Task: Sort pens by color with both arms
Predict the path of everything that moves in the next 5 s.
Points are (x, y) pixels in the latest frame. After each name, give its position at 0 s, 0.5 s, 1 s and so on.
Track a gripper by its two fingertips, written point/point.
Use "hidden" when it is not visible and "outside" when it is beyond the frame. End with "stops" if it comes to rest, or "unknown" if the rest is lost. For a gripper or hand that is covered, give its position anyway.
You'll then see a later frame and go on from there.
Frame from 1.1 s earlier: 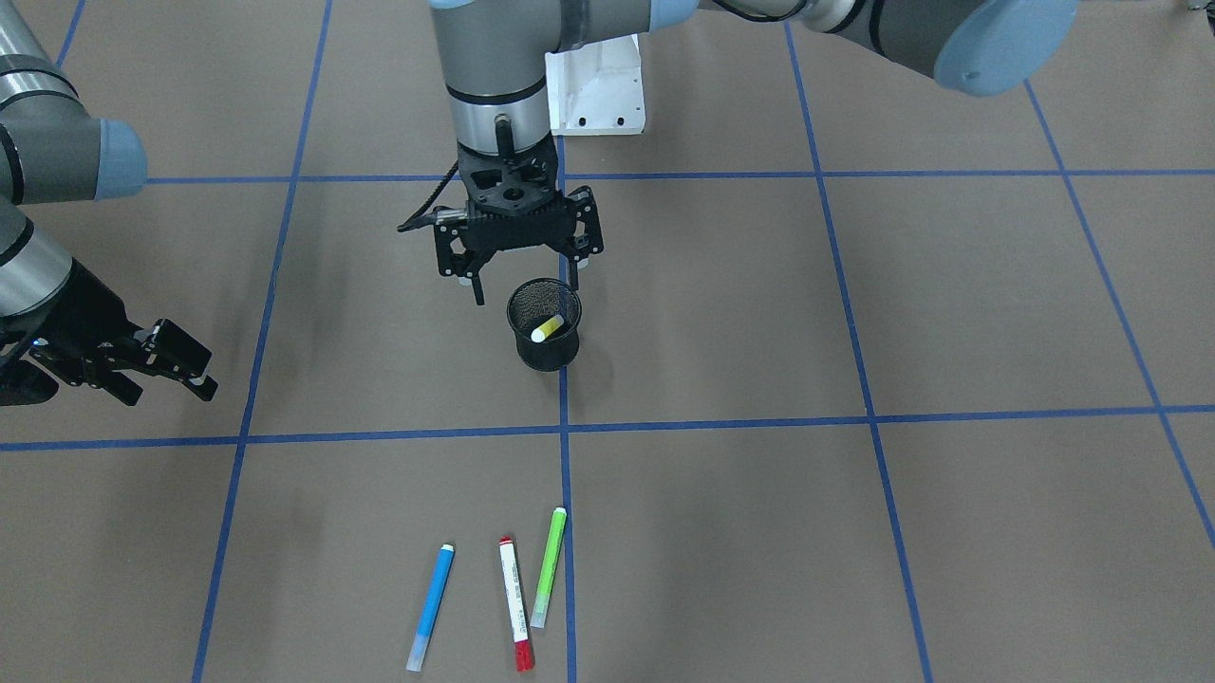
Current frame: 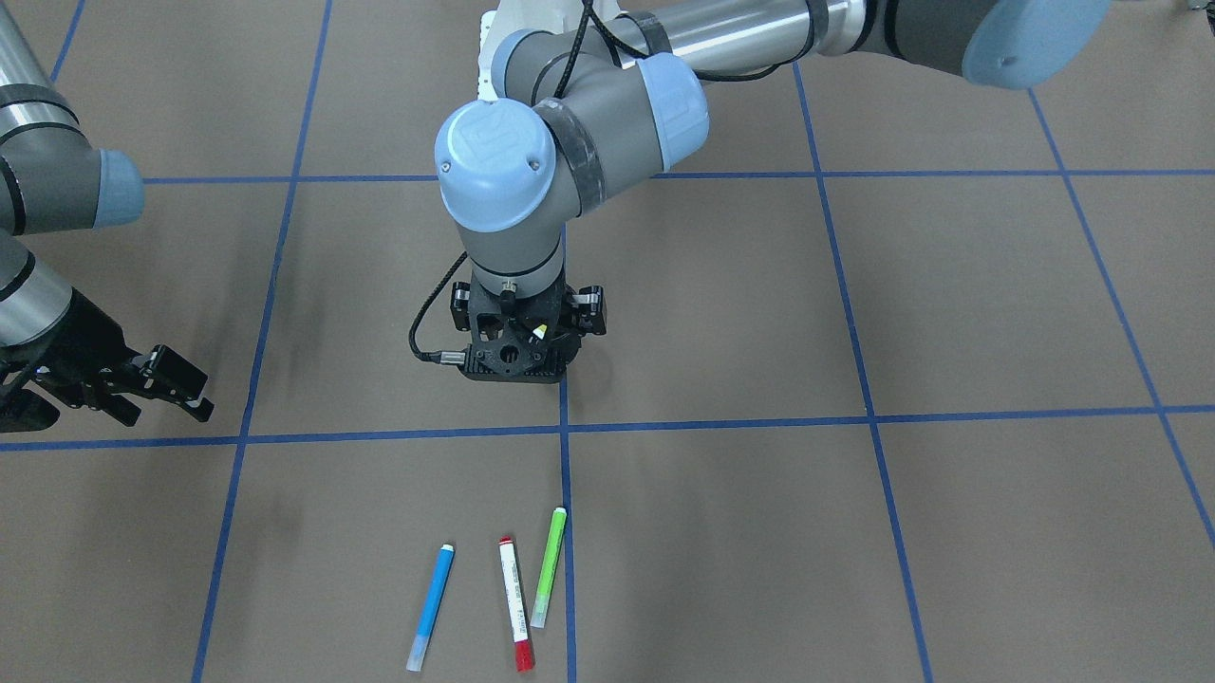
yellow marker pen: (547, 330) hidden hidden hidden hidden hidden hidden hidden (652, 499) (672, 552) (676, 574)
robot's left gripper: (575, 341)/(498, 337) (571, 343)/(501, 344) (568, 335)/(511, 337) (561, 334)/(512, 335) (546, 334)/(525, 335) (546, 339)/(530, 339) (535, 315)/(518, 315) (590, 337)/(571, 336) (681, 501)/(662, 500) (693, 555)/(677, 557) (694, 555)/(679, 558)

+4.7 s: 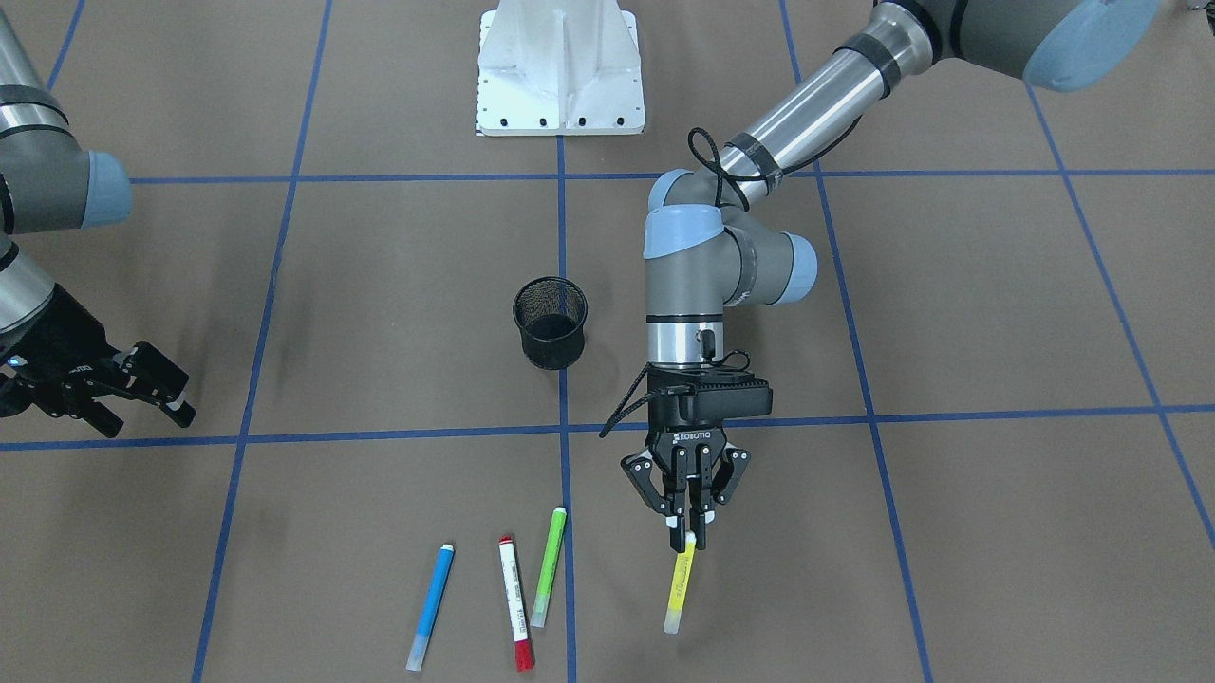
yellow marker pen: (681, 577) (672, 572) (662, 568) stops
robot's left gripper: (696, 552)/(681, 554) (690, 557)/(674, 560) (685, 542)/(638, 548) (737, 504)/(654, 501) (954, 413)/(866, 407) (1120, 345)/(1031, 335) (1183, 301)/(1099, 295) (1182, 287)/(1101, 283) stops
robot's right gripper: (189, 423)/(121, 433) (188, 425)/(120, 435) (189, 425)/(121, 435) (136, 435)/(66, 444) outside outside outside outside outside outside outside

